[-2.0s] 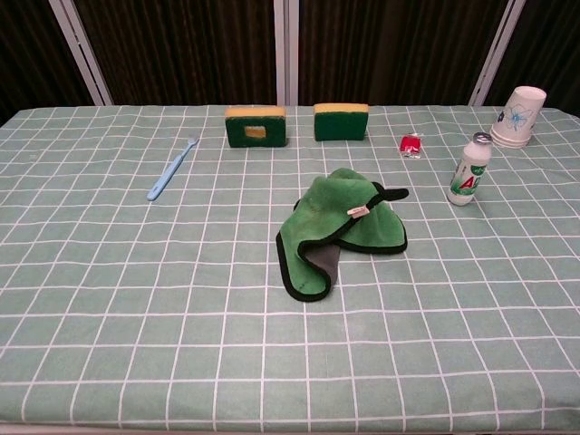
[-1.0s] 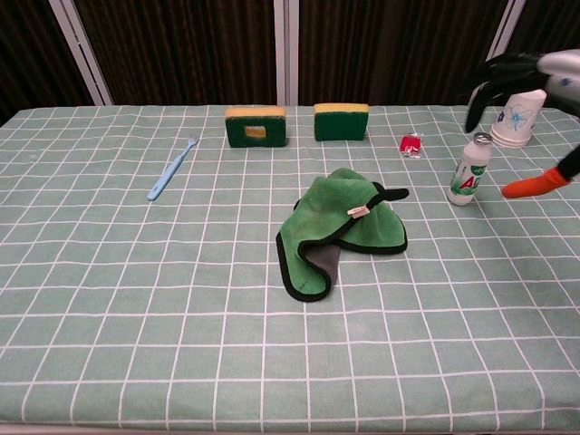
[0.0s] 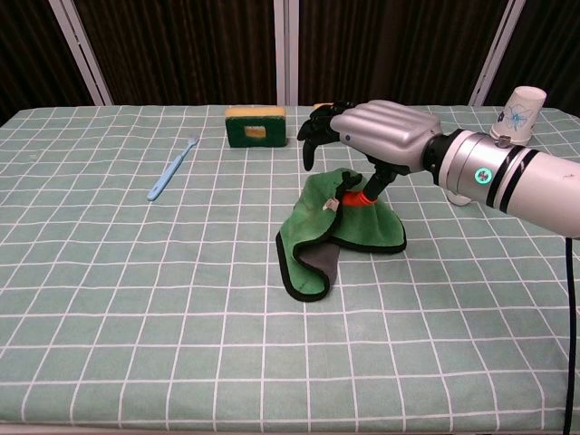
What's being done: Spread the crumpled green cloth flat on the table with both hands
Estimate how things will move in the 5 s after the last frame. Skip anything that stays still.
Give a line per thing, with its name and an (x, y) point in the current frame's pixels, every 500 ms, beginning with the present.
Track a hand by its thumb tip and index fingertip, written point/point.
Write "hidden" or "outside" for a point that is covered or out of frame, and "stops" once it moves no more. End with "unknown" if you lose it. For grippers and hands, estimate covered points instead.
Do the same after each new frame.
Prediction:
green cloth with black trim: (333, 227) (331, 221) (299, 159) (225, 130) (210, 126) (203, 125) (196, 122) (191, 121) (189, 120) (179, 107) (188, 82)
left robot hand: outside outside outside (106, 188)/(114, 145) (128, 191)/(131, 156) (147, 189)/(144, 162) (158, 186)/(153, 163) (158, 175)/(152, 158) (137, 144)/(134, 138) (95, 94)/(95, 86) (59, 36)/(59, 26)
right robot hand: (343, 198)/(308, 169) (318, 166)/(307, 161) (265, 64)/(255, 56) (210, 24)/(200, 18) (191, 23)/(181, 17) (173, 22)/(163, 16) (170, 17)/(161, 11) (171, 14)/(161, 7) (192, 20)/(182, 13) (222, 3)/(214, 2) (252, 0)/(243, 0)

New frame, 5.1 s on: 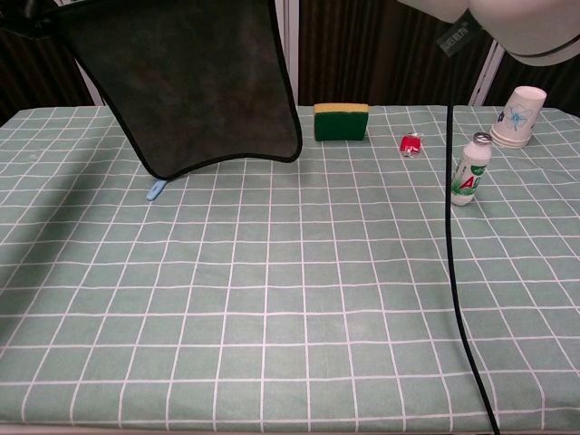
green cloth with black trim: (190, 77) (199, 140) (216, 188) (232, 236) (239, 267) (246, 275) (257, 281) (257, 281) (257, 281) (257, 281) (262, 280)
left robot hand: (53, 24)/(52, 14) (75, 106)/(52, 101) (82, 175)/(45, 174) (90, 237)/(46, 235) (84, 267)/(54, 258) (75, 262)/(99, 227) (67, 238)/(88, 203) (65, 231)/(85, 195) (51, 233)/(70, 198) (47, 235)/(66, 199) (43, 235)/(62, 199)
right robot hand: (258, 0)/(248, 0) (255, 96)/(248, 83) (285, 158)/(271, 145) (322, 220)/(305, 209) (346, 269)/(314, 250) (353, 295)/(296, 217) (382, 239)/(337, 175) (358, 213)/(350, 183) (322, 209)/(325, 186) (321, 214)/(326, 195) (328, 212)/(332, 197)

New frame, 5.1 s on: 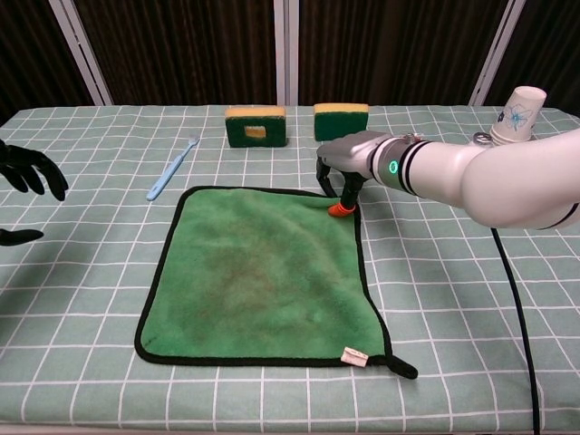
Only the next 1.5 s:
green cloth with black trim: (263, 280) (273, 268) stops
left robot hand: (43, 235)/(62, 199) (38, 234)/(57, 198) (18, 212)/(34, 176) outside
right robot hand: (329, 211)/(333, 197) (337, 196)/(334, 178) (337, 183)/(326, 136) (435, 148)/(421, 65)

